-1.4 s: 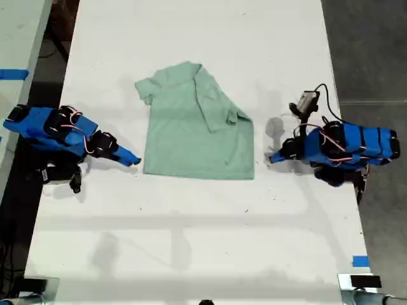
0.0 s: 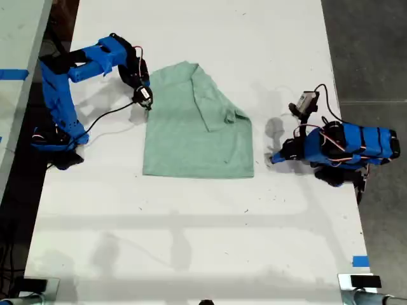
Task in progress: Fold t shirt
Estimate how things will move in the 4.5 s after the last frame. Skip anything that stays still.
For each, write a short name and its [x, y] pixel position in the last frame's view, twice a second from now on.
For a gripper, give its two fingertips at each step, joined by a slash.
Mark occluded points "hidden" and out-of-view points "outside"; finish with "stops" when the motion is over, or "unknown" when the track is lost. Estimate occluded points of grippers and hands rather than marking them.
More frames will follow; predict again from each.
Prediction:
robot's left gripper: [146, 85]/[151, 84] [167, 74]/[167, 74] [196, 102]/[206, 102] [149, 86]/[149, 86] [137, 147]/[138, 146] [139, 144]/[144, 141] [140, 138]/[144, 134] stops

